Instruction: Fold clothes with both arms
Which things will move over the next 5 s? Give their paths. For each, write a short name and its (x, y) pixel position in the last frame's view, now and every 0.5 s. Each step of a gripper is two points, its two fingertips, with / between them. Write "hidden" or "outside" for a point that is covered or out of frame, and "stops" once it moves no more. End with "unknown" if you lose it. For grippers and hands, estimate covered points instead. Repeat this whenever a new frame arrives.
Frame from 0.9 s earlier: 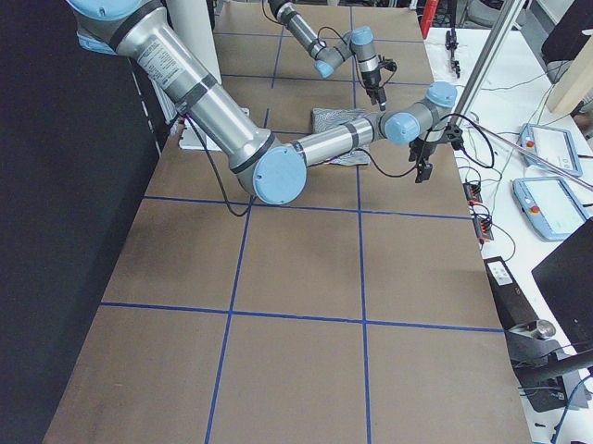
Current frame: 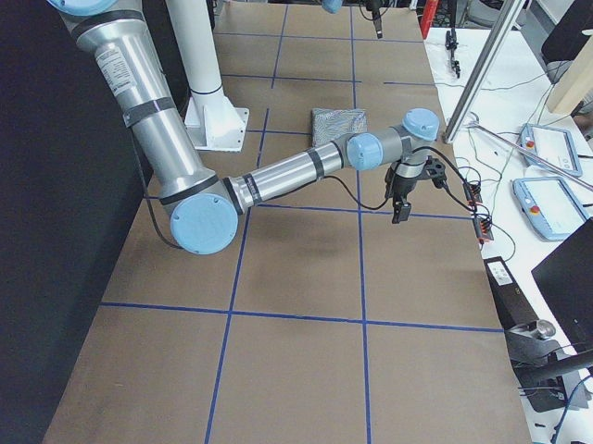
robot's left gripper: (379, 31)/(381, 40) outside outside outside outside/(341, 1) outside outside/(333, 3) stops
robot's right gripper: (389, 198)/(396, 222) (356, 257)/(364, 288) (337, 275)/(344, 308) (331, 277)/(336, 311) (321, 285)/(324, 319) (317, 289)/(320, 323) (321, 289)/(324, 323) (330, 286)/(332, 320) (331, 287)/(331, 320) (330, 287)/(330, 321) (326, 289)/(325, 323)

